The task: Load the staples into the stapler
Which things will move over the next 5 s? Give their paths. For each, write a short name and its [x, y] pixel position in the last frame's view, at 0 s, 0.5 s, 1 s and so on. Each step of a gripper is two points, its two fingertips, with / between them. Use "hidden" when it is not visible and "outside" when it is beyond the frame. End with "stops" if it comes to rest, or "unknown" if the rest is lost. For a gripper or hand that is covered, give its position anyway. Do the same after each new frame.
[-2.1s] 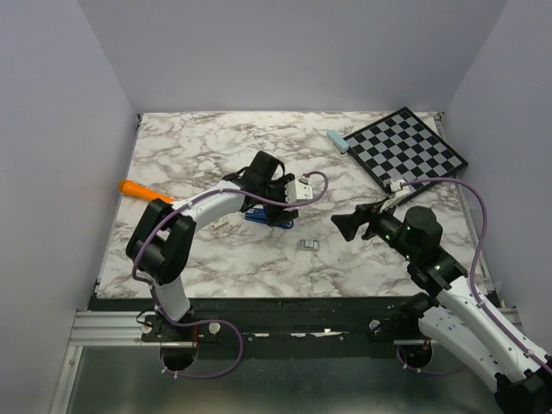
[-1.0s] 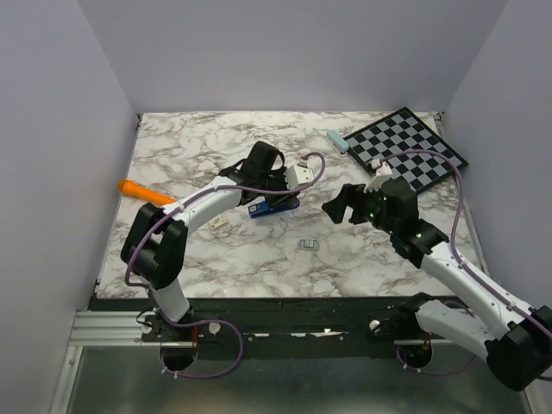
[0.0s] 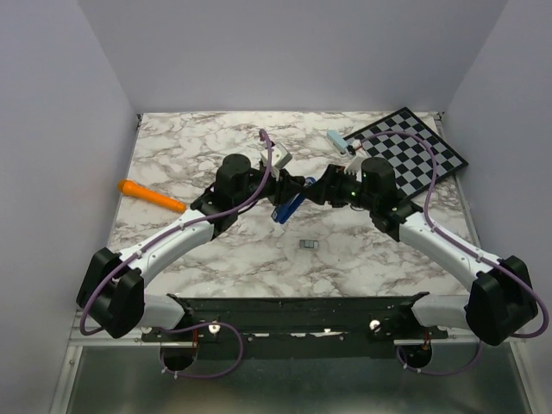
long dark blue stapler: [293, 201] [295, 205] [297, 208] [298, 204] [298, 191] [297, 184] [297, 183] [297, 185] [296, 195] [296, 196] [294, 200]
robot's left gripper: [299, 181]/[304, 187] [300, 183]/[306, 189] [305, 190]/[310, 196] [282, 185]/[288, 191] [244, 196]/[250, 199] [232, 204]/[244, 204] [218, 184]/[242, 191] [275, 161]/[292, 187] [303, 174]/[308, 191] [309, 187]/[310, 193] [302, 192]/[303, 197]
robot's right gripper: [302, 192]/[315, 193] [307, 194]/[316, 195] [309, 193]/[310, 193] [323, 189]/[323, 189] [338, 172]/[338, 172] [338, 166]/[338, 166] [337, 165]/[337, 165] [336, 168]/[336, 168] [336, 176]/[336, 176] [335, 177]/[335, 177] [345, 185]/[345, 193]

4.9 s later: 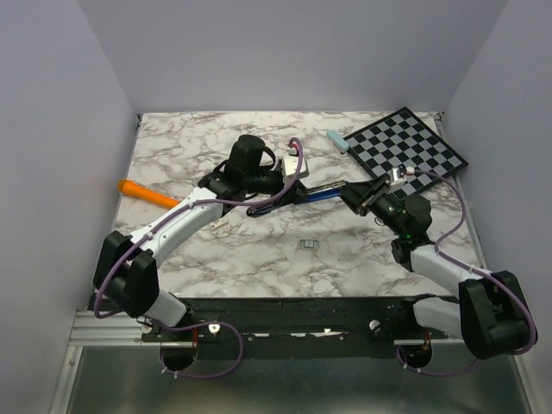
long dark blue stapler: [297, 198] [287, 206] [290, 225] stops
small light blue stapler: [337, 141] [337, 141] [337, 141] [337, 141] [337, 141] [337, 141] [338, 142] [338, 144] [337, 145] [337, 145] [342, 160]
robot's left gripper: [306, 190]/[307, 196] [297, 200]/[297, 205] [300, 222]/[300, 226] [298, 217]/[297, 229] [284, 179]/[298, 202] [234, 193]/[260, 202] [225, 195]/[251, 202] stops
robot's right gripper: [337, 183]/[337, 188] [357, 188]/[367, 195] [364, 207]/[382, 214] [363, 201]/[386, 209] [354, 168]/[377, 172] [338, 141]/[356, 146] [331, 135]/[347, 141] [327, 139]/[340, 145] [330, 142]/[344, 147] [332, 148]/[338, 151] [337, 165]/[344, 166]

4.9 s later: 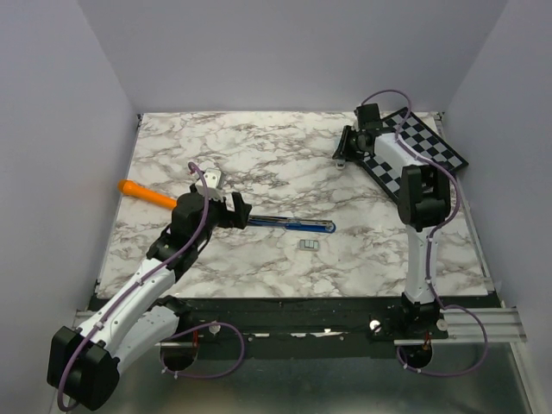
small light blue stapler: [341, 154] [351, 200] [355, 215] [354, 216] [342, 218] [293, 236] [271, 255] stops
robot's left gripper: [223, 199]/[250, 205] [234, 197]/[258, 208] [240, 197]/[263, 211] [245, 200]/[266, 216] [254, 199]/[271, 221] [246, 194]/[264, 219] [234, 201]/[254, 229] [244, 209]/[260, 236] [269, 222]/[280, 248] [284, 233]/[291, 257] [284, 244]/[287, 260]
robot's right gripper: [335, 158]/[342, 160] [347, 207]/[355, 209] [346, 230]/[361, 232] [353, 225]/[362, 226] [350, 221]/[357, 220] [303, 245]/[308, 239] [280, 263]/[283, 257] [286, 250]/[299, 231] [325, 212]/[350, 202] [332, 209]/[358, 203] [332, 210]/[359, 204]

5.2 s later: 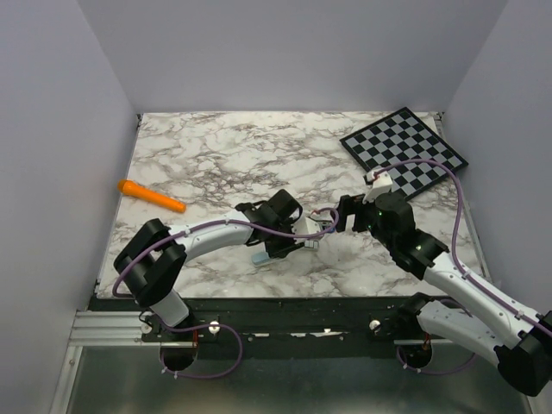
small light blue stapler: [269, 256] [273, 250] [285, 240] [289, 234] [289, 232] [289, 231] [289, 230] [289, 228] [289, 225] [291, 222] [295, 214]
robot's left gripper: [284, 249]/[285, 257] [288, 242]/[290, 249] [290, 226]/[295, 232] [291, 217]/[296, 223] [291, 216]/[297, 222] [292, 215]/[297, 221] [294, 216]/[299, 222] [295, 213]/[300, 219] [288, 210]/[293, 216] [264, 219]/[270, 224] [257, 227]/[259, 228]
robot's right gripper: [333, 211]/[359, 205] [325, 216]/[349, 211] [312, 230]/[327, 226] [308, 232]/[315, 230] [300, 225]/[306, 224] [301, 223]/[304, 222] [298, 224]/[301, 224] [297, 221]/[301, 221] [300, 219]/[300, 219] [314, 211]/[314, 211] [324, 207]/[324, 207]

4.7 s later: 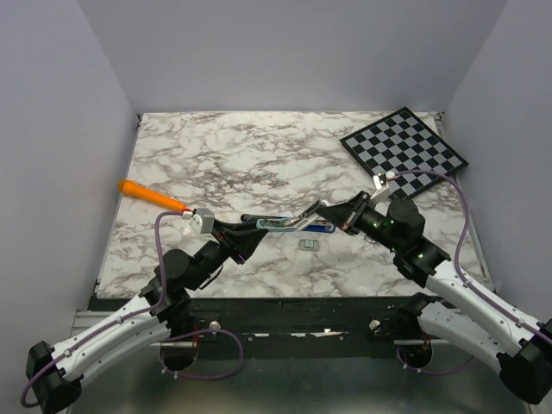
small light blue stapler: [292, 220] [298, 208] [302, 200] [299, 203] [296, 207] [294, 211] [283, 223] [267, 239] [264, 244] stops
robot's left gripper: [260, 223]/[265, 227] [257, 230]/[257, 230] [245, 200]/[264, 208] [273, 173]/[296, 192] [298, 195]/[312, 218] [305, 210]/[307, 216] [294, 220]/[297, 226] [272, 240]/[273, 246] [261, 246]/[262, 252] [265, 247]/[264, 252] [269, 232]/[268, 255]
robot's right gripper: [320, 210]/[320, 210] [327, 199]/[327, 199] [329, 195]/[329, 195] [327, 196]/[327, 196] [323, 199]/[323, 199] [322, 203]/[322, 203] [321, 211]/[327, 212] [345, 227]/[358, 230] [353, 233]/[367, 237] stops

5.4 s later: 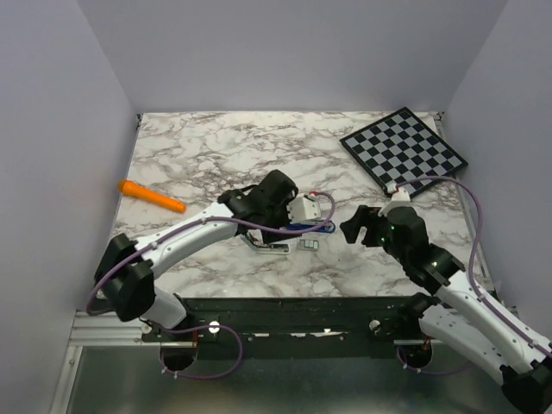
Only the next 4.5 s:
long dark blue stapler: [288, 223] [288, 223] [288, 223] [289, 223] [301, 219] [325, 217] [335, 216] stops
small light blue stapler: [264, 244] [264, 244] [264, 244] [264, 244] [264, 244] [264, 244] [264, 244] [264, 244] [263, 242] [268, 232]
robot's left gripper: [272, 203]/[277, 232] [192, 166]/[225, 174] [168, 166]/[203, 165] [168, 166]/[203, 164] [170, 166]/[204, 165] [174, 167]/[208, 166] stops
robot's right gripper: [342, 224]/[365, 224] [311, 221]/[330, 208] [291, 223]/[300, 210] [288, 224]/[292, 217] [300, 217]/[305, 213] [329, 210]/[335, 209] [322, 215]/[339, 210] [276, 246]/[286, 230] [260, 251]/[266, 238] [265, 240]/[267, 238]

